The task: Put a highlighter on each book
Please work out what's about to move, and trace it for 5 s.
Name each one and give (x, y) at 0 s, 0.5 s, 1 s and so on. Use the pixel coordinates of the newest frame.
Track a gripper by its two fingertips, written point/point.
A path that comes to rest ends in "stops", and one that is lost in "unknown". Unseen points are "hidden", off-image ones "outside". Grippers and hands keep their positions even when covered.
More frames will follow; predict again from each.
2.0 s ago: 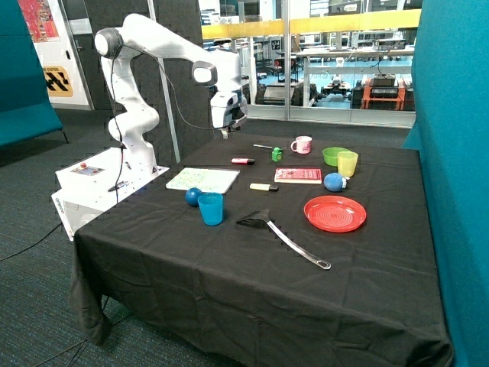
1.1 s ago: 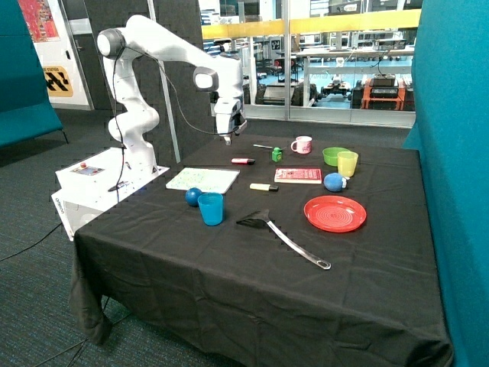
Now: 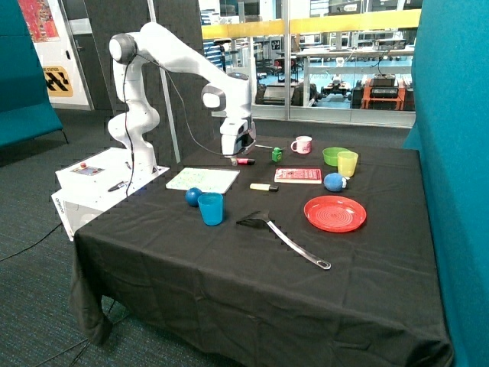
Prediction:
gripper: (236, 163)/(246, 155) (242, 171)/(248, 166) (245, 174)/(248, 171) (246, 178)/(250, 174) (250, 181)/(253, 177) (256, 182)/(261, 177) (261, 185)/(266, 180) (264, 187)/(268, 182) stops

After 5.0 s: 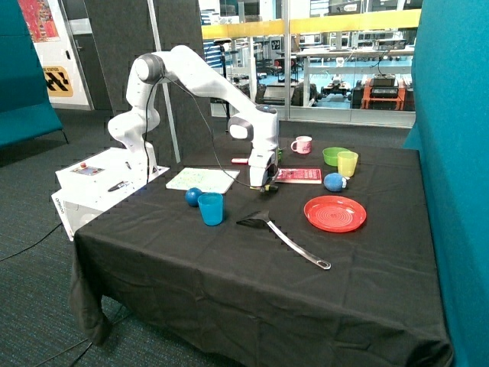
yellow highlighter: (264, 187) (264, 187) (264, 187) (264, 187) (265, 183) (264, 174) (268, 167) (277, 162) (285, 161) (289, 165) (291, 170)
gripper: (264, 190)/(267, 186) (264, 190)/(267, 186) (264, 192)/(267, 187) (265, 191)/(267, 188) (266, 187)/(268, 184) (265, 177)/(267, 175) (269, 170)/(270, 167) (277, 163)/(278, 160) (287, 164)/(288, 161) (292, 168)/(292, 165) (293, 173)/(293, 171)

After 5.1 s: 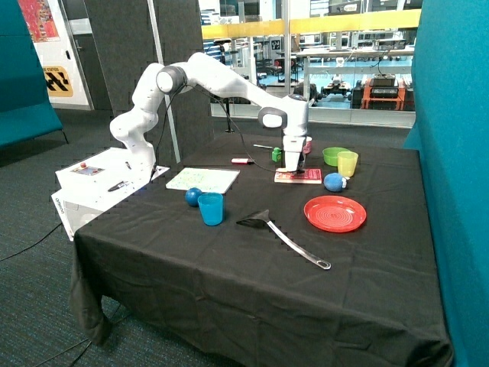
gripper: (293, 174)/(294, 171) (296, 175)/(296, 173) (296, 174)/(297, 171) (294, 174)/(295, 170) (291, 169)/(291, 165) (283, 161)/(283, 158) (273, 155)/(273, 151) (262, 151)/(263, 144) (249, 147)/(250, 140) (239, 147)/(241, 140) (233, 147)/(235, 142)

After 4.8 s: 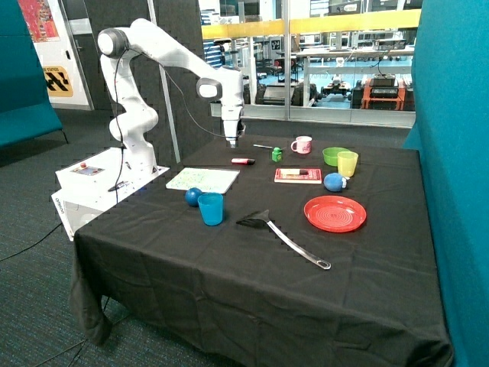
gripper: (235, 147)/(237, 141) (230, 148)/(233, 142) (228, 149)/(231, 145) (230, 153)/(233, 149) (234, 157)/(238, 152) (240, 158)/(243, 153) (244, 160)/(247, 155) (245, 162)/(248, 157) (247, 163)/(250, 159) stops

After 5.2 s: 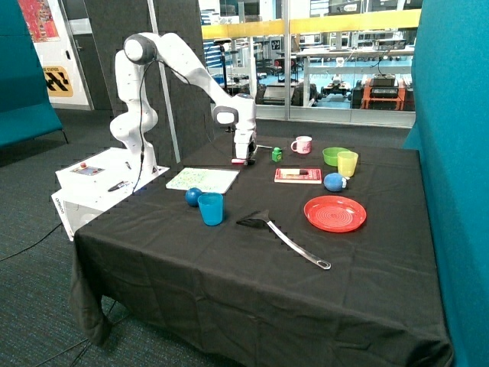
red highlighter: (243, 161) (244, 160) (236, 158) (229, 155) (219, 158) (209, 164) (209, 169) (210, 178) stops
gripper: (247, 164)/(248, 162) (248, 163)/(249, 161) (246, 157)/(247, 155) (236, 157)/(237, 155) (223, 161)/(225, 158) (211, 168)/(214, 166) (210, 174)/(212, 171) (213, 176)/(215, 173) (214, 176)/(216, 173) (215, 170)/(218, 166) (219, 160)/(221, 156)

